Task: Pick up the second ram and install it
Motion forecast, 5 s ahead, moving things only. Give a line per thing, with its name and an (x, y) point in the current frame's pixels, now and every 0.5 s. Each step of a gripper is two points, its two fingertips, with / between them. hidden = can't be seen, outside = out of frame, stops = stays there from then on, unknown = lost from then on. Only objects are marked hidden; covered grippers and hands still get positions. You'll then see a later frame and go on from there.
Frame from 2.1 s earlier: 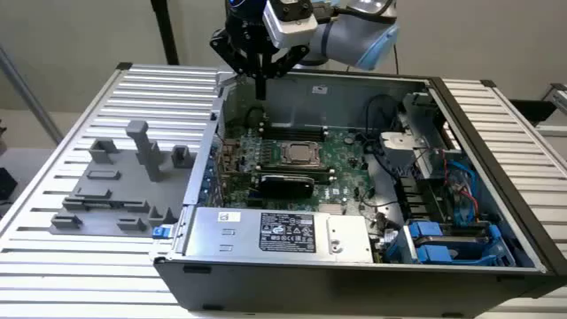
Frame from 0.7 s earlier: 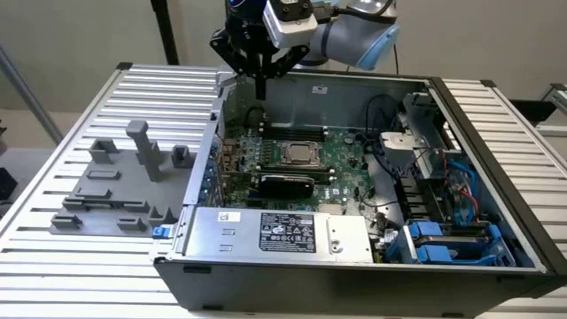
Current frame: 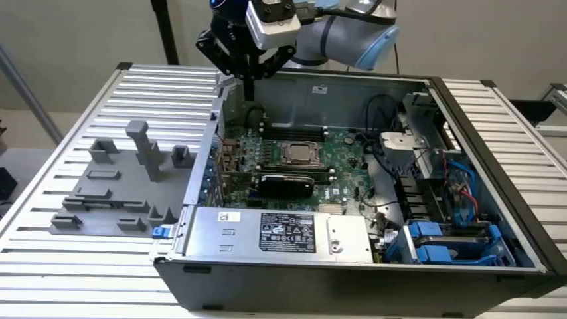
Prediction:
gripper: (245, 99)/(245, 99) (229, 101)/(229, 101) (213, 103)/(213, 103) (197, 104)/(197, 104) (180, 105)/(180, 105) (164, 106)/(164, 106) (147, 108)/(147, 108) (131, 110)/(131, 110) (115, 112)/(115, 112) (100, 116)/(100, 116) (86, 121)/(86, 121)

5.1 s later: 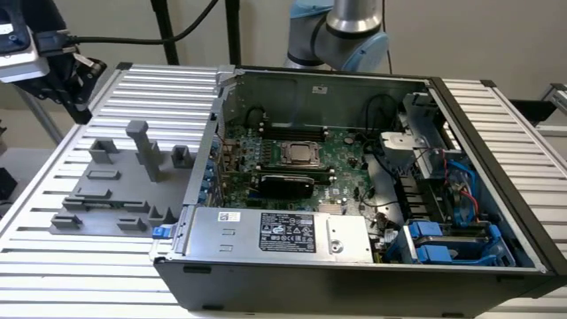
gripper: (84, 122)/(84, 122) (78, 127)/(78, 127) (78, 132)/(78, 132) (78, 132)/(78, 132) (78, 132)/(78, 132) (78, 132)/(78, 132) (79, 133)/(79, 133) (79, 134)/(79, 134) (79, 135)/(79, 135) stops

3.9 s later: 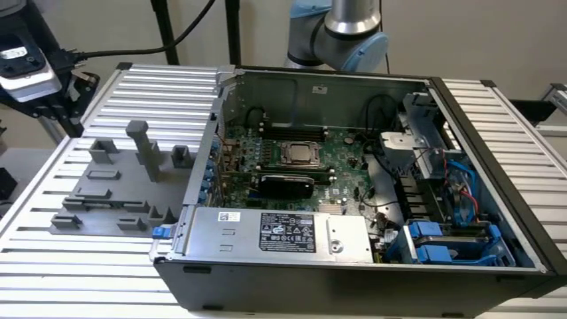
gripper: (79, 135)/(79, 135) (80, 137)/(80, 137) (80, 138)/(80, 138) (81, 140)/(81, 140) (81, 142)/(81, 142) (82, 144)/(82, 144) (82, 146)/(82, 146) (83, 148)/(83, 148) (83, 150)/(83, 150) stops

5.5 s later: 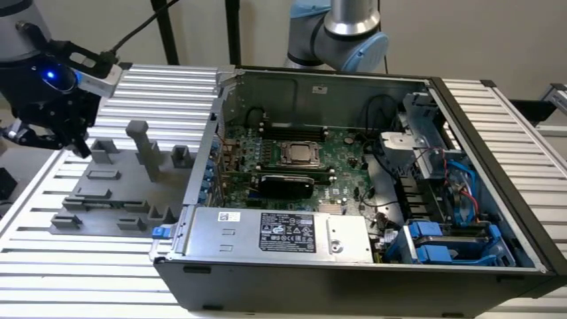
gripper: (85, 155)/(85, 155) (85, 157)/(85, 157) (85, 158)/(85, 158) (85, 160)/(85, 160) (87, 162)/(87, 162) (88, 164)/(88, 164) (90, 169)/(90, 169) (95, 173)/(95, 173) (97, 177)/(97, 177) (108, 157)/(84, 197) (109, 161)/(87, 200)

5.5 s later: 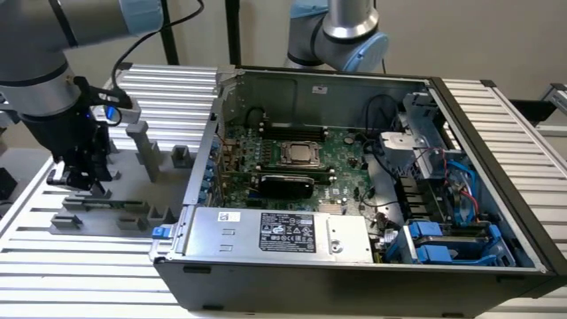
gripper: (110, 164)/(90, 204) (112, 168)/(92, 208) (113, 172)/(94, 212) (114, 174)/(96, 214) (114, 176)/(96, 216) (114, 178)/(96, 218) (115, 180)/(97, 220) (110, 204)/(110, 204) stops

